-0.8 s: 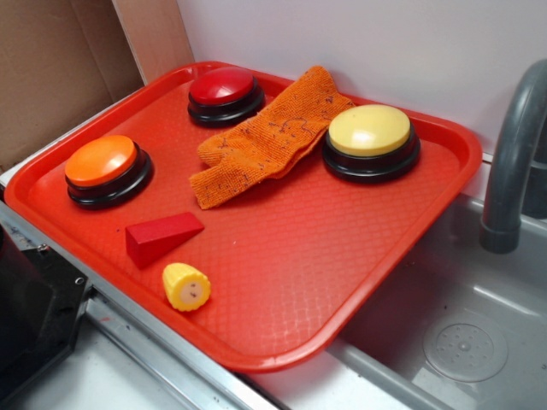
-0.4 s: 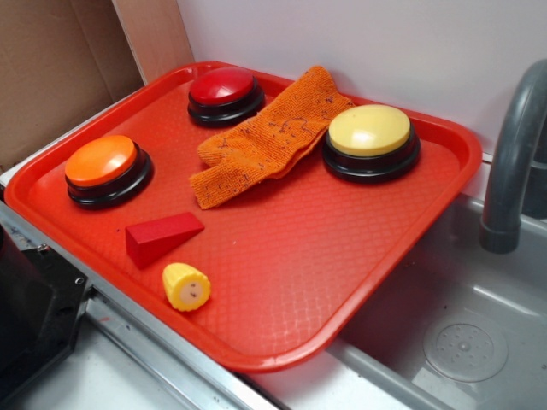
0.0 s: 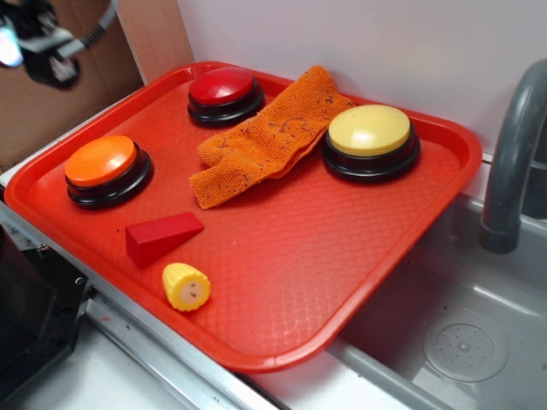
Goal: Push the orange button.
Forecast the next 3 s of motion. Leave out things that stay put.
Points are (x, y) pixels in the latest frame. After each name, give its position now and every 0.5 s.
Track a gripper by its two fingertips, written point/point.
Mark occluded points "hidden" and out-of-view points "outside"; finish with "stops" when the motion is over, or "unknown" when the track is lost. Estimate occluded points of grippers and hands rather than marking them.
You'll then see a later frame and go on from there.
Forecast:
orange button with black base: (109, 172) (108, 172) (106, 175) (91, 190) stops
robot's right gripper: (20, 66)/(66, 83) (79, 116)/(117, 140) (117, 148)/(151, 171) (85, 124)/(117, 144) (54, 102)/(89, 121) (32, 86)/(69, 105) (19, 69)/(56, 91)

